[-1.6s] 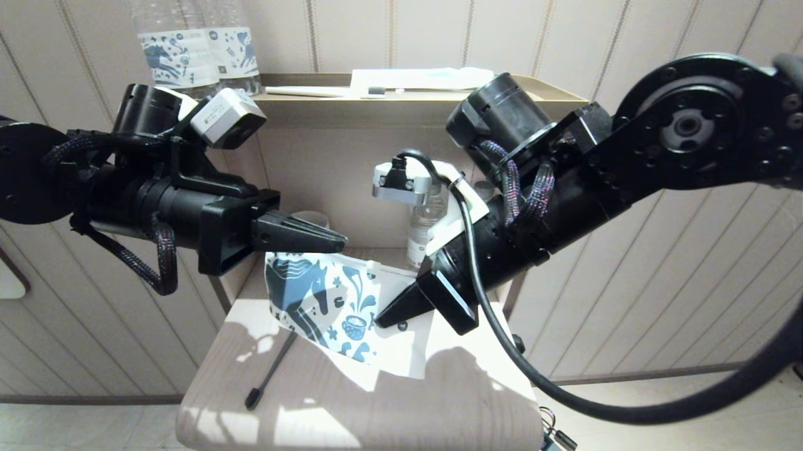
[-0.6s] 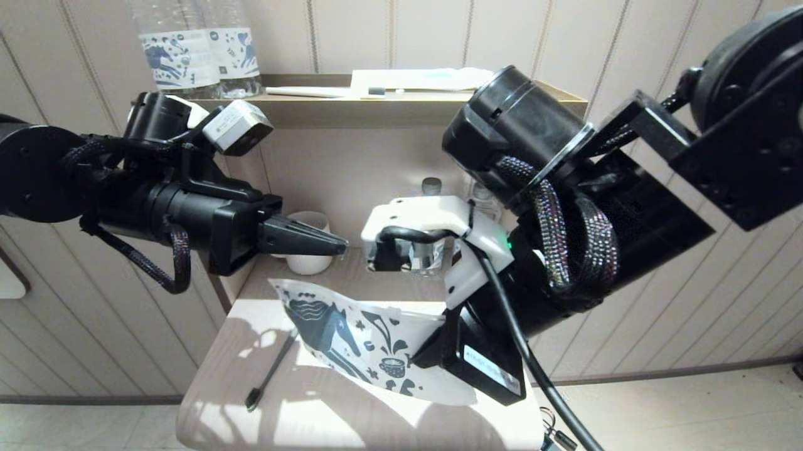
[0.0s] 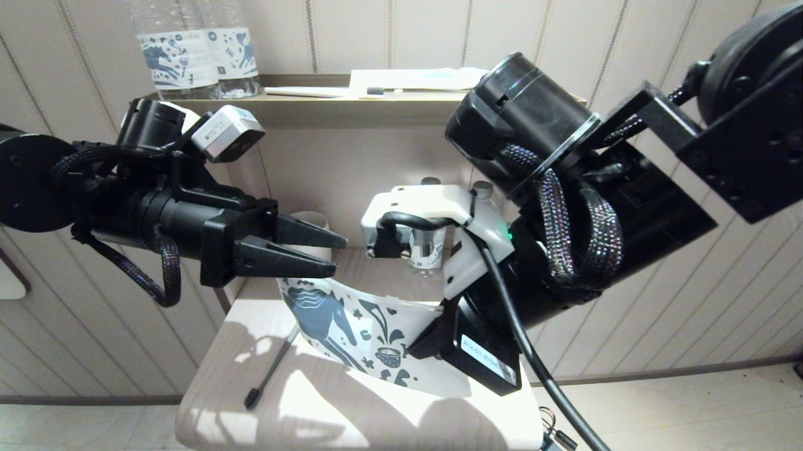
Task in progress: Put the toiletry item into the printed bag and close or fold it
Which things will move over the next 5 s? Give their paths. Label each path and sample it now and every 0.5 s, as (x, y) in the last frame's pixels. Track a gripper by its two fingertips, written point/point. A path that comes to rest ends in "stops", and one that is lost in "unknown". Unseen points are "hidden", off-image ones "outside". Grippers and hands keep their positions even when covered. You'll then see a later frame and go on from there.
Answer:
white zip bag with blue print: (374, 336) (356, 341) (340, 349) (333, 357) (334, 350) (322, 344) (325, 333) (333, 328) stops
robot's left gripper: (344, 242)/(334, 267) (347, 238)/(335, 268) (347, 242)/(330, 277) (344, 249)/(324, 293) (348, 251)/(326, 300) (349, 252)/(326, 302) (356, 258)/(336, 309) (360, 256)/(344, 303) (360, 255)/(346, 301) (359, 255)/(349, 288) (356, 268)/(355, 270)
robot's right gripper: (407, 351)/(408, 347) (378, 349)/(379, 346) (367, 364)/(368, 361) (368, 367)/(369, 363) (366, 361)/(368, 358) (349, 354)/(350, 351) (346, 342)/(348, 340) (350, 334)/(351, 332) stops

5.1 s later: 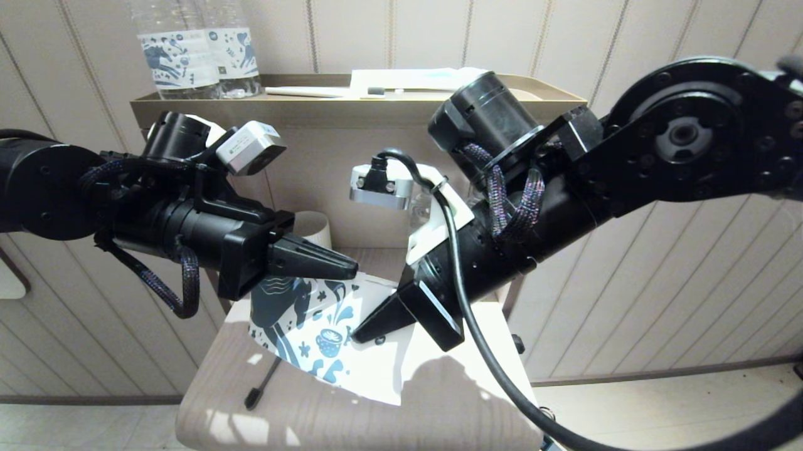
white zip bag with blue print: (334, 330) (352, 325) (372, 324) (411, 347) (462, 363) (483, 350) (486, 341) (481, 342) (485, 358) (488, 383) (478, 386)
robot's left gripper: (356, 268)/(355, 270) (356, 269)/(355, 271) (356, 270)/(355, 272) (356, 268)/(355, 270) (356, 269)/(356, 270) (349, 254)/(349, 255) (304, 212)/(304, 212) (328, 245)/(327, 245) (337, 301)/(337, 301) (304, 353)/(304, 354) (242, 350)/(242, 351)
robot's right gripper: (351, 334)/(352, 332) (365, 317)/(366, 315) (390, 318)/(391, 316) (437, 347)/(437, 344) (504, 375)/(503, 371) (526, 368)/(526, 364) (531, 360)/(531, 357) (519, 361)/(518, 358) (526, 379)/(525, 375) (542, 413)/(541, 408) outside

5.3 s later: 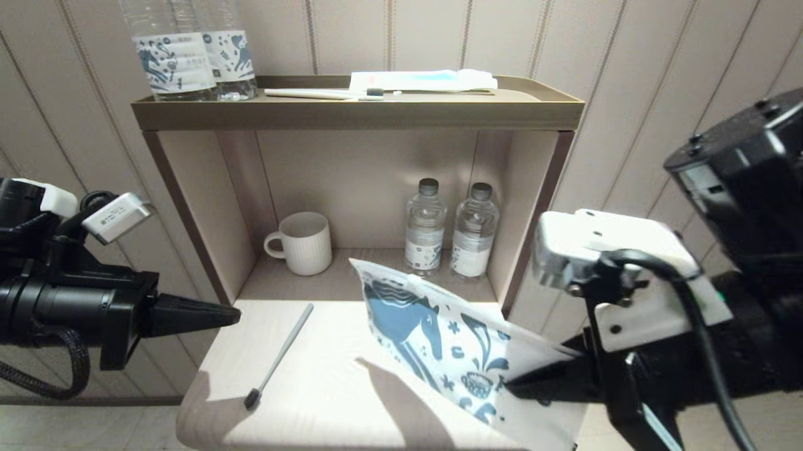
white zip bag with blue print: (470, 361) (455, 317) (436, 313) (423, 313) (419, 311) (415, 310) (401, 314) stops
robot's left gripper: (237, 314)/(237, 315) (259, 276)/(259, 276) (310, 274)/(310, 276) (341, 267)/(345, 297) (345, 251)/(356, 296) (331, 218)/(354, 272) (341, 236)/(362, 294) (344, 239)/(364, 299) (345, 243)/(364, 300) (354, 267)/(358, 278) (357, 274)/(358, 275)
robot's right gripper: (506, 385)/(506, 381) (481, 323)/(482, 320) (476, 322)/(477, 319) (470, 321)/(471, 318) (454, 319)/(455, 316) (452, 319)/(453, 316) (445, 324)/(446, 320) stops

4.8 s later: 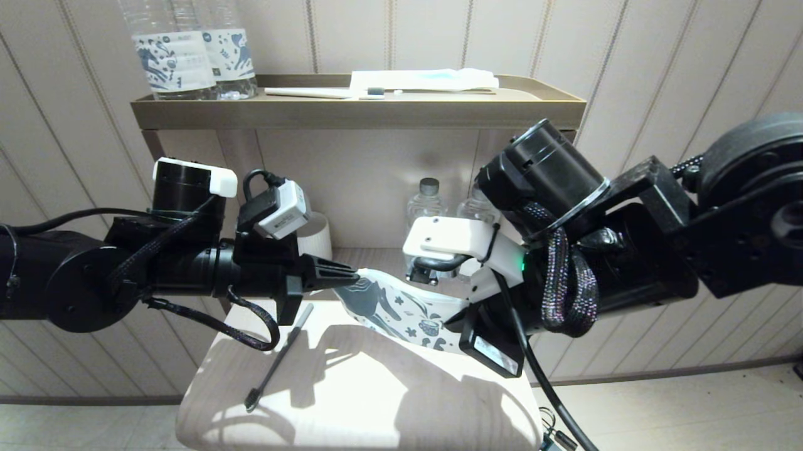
white zip bag with blue print: (403, 308) (405, 312) (406, 317) (404, 317) (400, 305) (397, 302) (397, 302) (396, 302) (404, 304) (446, 309) (465, 314)
robot's left gripper: (357, 273)/(357, 274) (359, 275)/(359, 276) (354, 261)/(365, 293) (354, 252)/(370, 301) (354, 250)/(373, 305) (353, 246)/(374, 303) (354, 249)/(371, 297) (362, 270)/(363, 272) stops
robot's right gripper: (447, 323)/(448, 320) (451, 326)/(452, 323) (451, 328)/(452, 325) (449, 329)/(450, 326) (445, 314)/(446, 311) (444, 314)/(445, 312) (443, 311)/(444, 308) (442, 313)/(443, 310) (448, 313)/(449, 310) (502, 314)/(503, 311) (528, 322)/(528, 320)

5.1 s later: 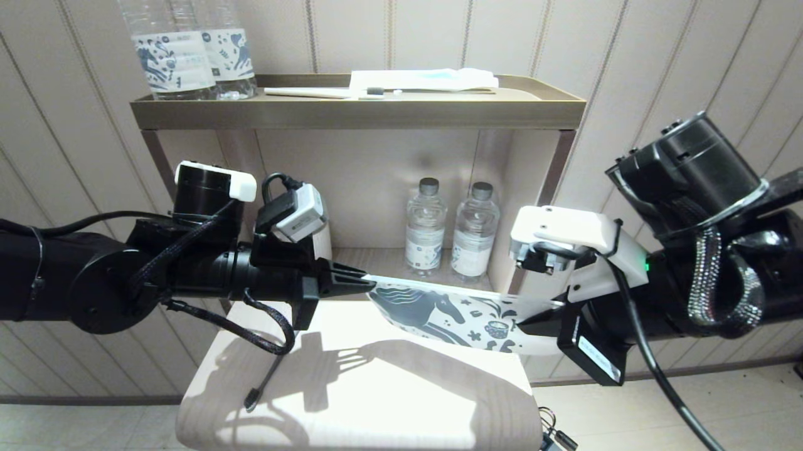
white zip bag with blue print: (467, 314) (457, 311) (447, 308) (437, 303) (428, 299) (421, 294) (410, 286) (392, 280) (394, 277) (400, 277) (414, 279)
robot's left gripper: (364, 274)/(365, 277) (364, 268)/(370, 285) (361, 259)/(376, 300) (360, 258)/(378, 308) (363, 270)/(372, 296) (367, 283)/(367, 284) (367, 283)/(367, 284) (366, 281)/(367, 282) (366, 275)/(367, 276) (365, 268)/(365, 269) (364, 268)/(364, 269)
robot's right gripper: (527, 323)/(528, 320) (504, 313)/(505, 310) (501, 316)/(502, 313) (491, 311)/(492, 308) (481, 307)/(482, 304) (473, 306)/(474, 303) (456, 306)/(457, 303) (420, 295)/(422, 293) (436, 297)/(437, 295) (431, 312)/(450, 287) (439, 320)/(477, 276)

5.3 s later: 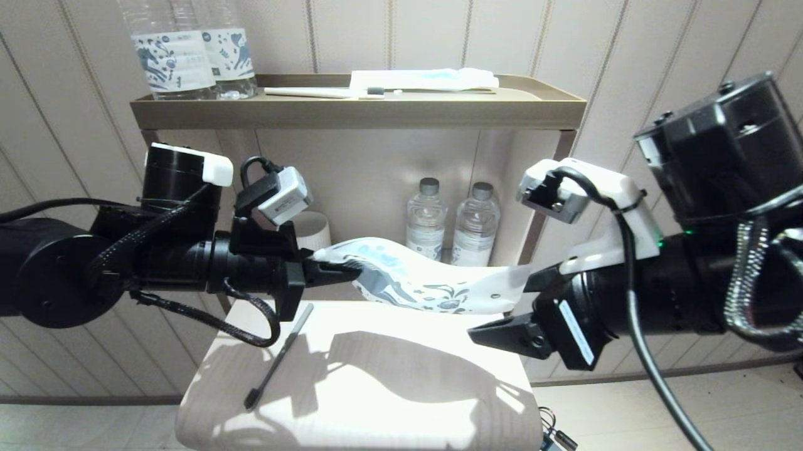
white zip bag with blue print: (422, 279) (340, 266) (244, 241) (174, 254) (157, 273) (152, 292) (152, 302) (152, 309) (151, 315) stops
robot's left gripper: (357, 268)/(358, 269) (287, 266)/(288, 267) (180, 258)/(181, 258) (119, 279)/(120, 279) (109, 304)/(111, 304) (106, 329)/(108, 329) (106, 341)/(108, 341) (109, 351)/(110, 352) (112, 362)/(114, 362) stops
robot's right gripper: (468, 331)/(513, 283) (538, 370)/(579, 302) (489, 312)/(528, 288) (431, 297)/(433, 296) (330, 324)/(367, 302) (288, 352)/(345, 317) (284, 335)/(345, 306) (267, 338)/(330, 311) (266, 348)/(328, 320) (284, 347)/(330, 326) (310, 334)/(312, 333)

